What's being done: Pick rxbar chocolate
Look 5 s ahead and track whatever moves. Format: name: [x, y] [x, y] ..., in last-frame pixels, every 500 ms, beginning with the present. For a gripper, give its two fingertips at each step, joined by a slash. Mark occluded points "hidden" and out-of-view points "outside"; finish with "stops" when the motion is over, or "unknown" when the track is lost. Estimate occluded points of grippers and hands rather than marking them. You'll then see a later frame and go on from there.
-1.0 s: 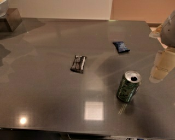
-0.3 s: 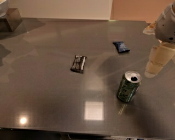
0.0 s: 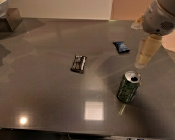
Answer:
dark chocolate RXBAR: [79, 64] [79, 64] [79, 64] [79, 64] [79, 64] [79, 64] [79, 64] [79, 63] [80, 63] [82, 59] [81, 51]
robot gripper: [132, 27]/[139, 67] [110, 23]/[122, 58] [90, 26]/[106, 57] [79, 39]/[99, 65] [71, 49]/[94, 71] [67, 54]/[92, 72] [67, 58]/[87, 72] [70, 61]/[83, 70] [72, 61]/[81, 67] [75, 57]/[81, 63] [74, 48]/[81, 55]

